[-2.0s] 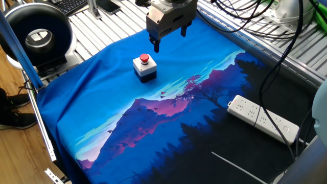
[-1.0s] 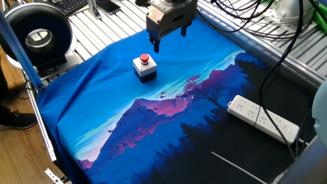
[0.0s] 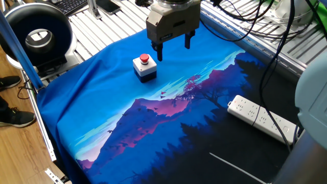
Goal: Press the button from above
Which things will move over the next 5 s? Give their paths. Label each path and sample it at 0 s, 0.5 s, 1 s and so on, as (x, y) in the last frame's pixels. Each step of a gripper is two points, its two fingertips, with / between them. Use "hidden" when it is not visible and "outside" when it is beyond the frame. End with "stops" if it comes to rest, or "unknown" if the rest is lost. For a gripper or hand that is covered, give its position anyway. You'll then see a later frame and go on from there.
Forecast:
gripper: (173, 54)/(175, 54) (171, 55)/(173, 55) (171, 55)/(173, 54) (172, 54)/(174, 54) (176, 52)/(178, 51) (174, 47)/(176, 46) (171, 44)/(172, 43) (173, 46)/(175, 45) (175, 48)/(177, 47) (174, 48)/(176, 48) (159, 44)/(161, 44)

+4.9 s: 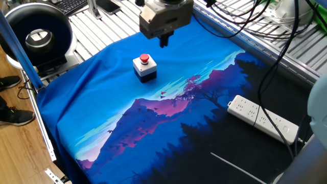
gripper: (160, 44)/(161, 44) (157, 42)/(159, 42) (157, 42)/(158, 42) (147, 39)/(149, 39) (142, 40)/(144, 40) (141, 42)/(143, 41) (140, 43)/(142, 43) (140, 45)/(141, 45) (139, 47)/(140, 46) (138, 49)/(139, 49) (139, 50)/(141, 50)

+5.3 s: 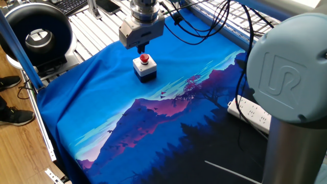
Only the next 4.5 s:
gripper: (139, 51)/(141, 51) (140, 53)/(142, 52) (142, 54)/(143, 54) (142, 55)/(144, 54) (141, 54)/(142, 54) (139, 55)/(141, 55) (143, 54)/(144, 54) (143, 53)/(145, 53) (144, 46)/(145, 45) (148, 42)/(150, 42)

